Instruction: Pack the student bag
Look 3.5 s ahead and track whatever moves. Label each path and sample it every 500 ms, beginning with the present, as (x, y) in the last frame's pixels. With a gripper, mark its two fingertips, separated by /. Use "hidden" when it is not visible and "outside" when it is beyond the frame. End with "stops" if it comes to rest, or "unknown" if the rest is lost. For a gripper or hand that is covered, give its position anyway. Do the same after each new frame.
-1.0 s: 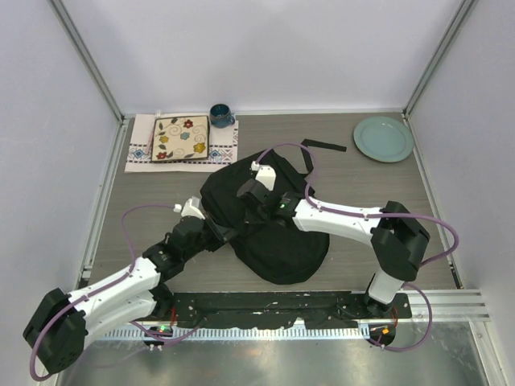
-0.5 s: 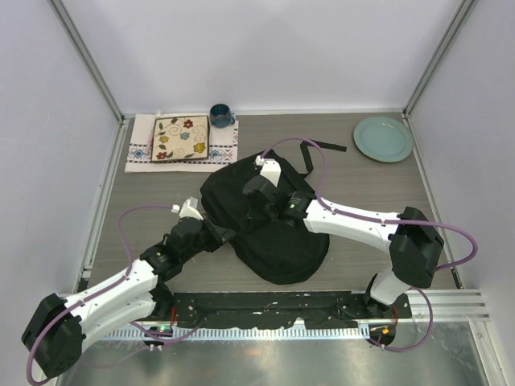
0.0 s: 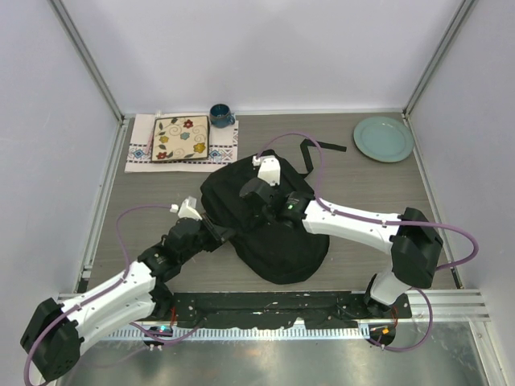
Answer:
black backpack: (266, 217) (257, 221) (253, 223) (255, 224) (261, 225) (260, 224) (259, 222) (258, 211)
robot's left gripper: (232, 231)/(234, 230) (220, 232)/(222, 231) (206, 223)/(207, 222) (206, 223)/(207, 222) (214, 211)/(218, 209) (202, 233)/(219, 225) (221, 242)/(237, 233) (202, 221)/(224, 211)
robot's right gripper: (263, 198)/(263, 198) (271, 196)/(272, 196) (267, 202)/(267, 202) (295, 202)/(296, 202) (308, 200)/(324, 204) (303, 235)/(319, 241) (290, 222)/(305, 228) (308, 206)/(328, 214)

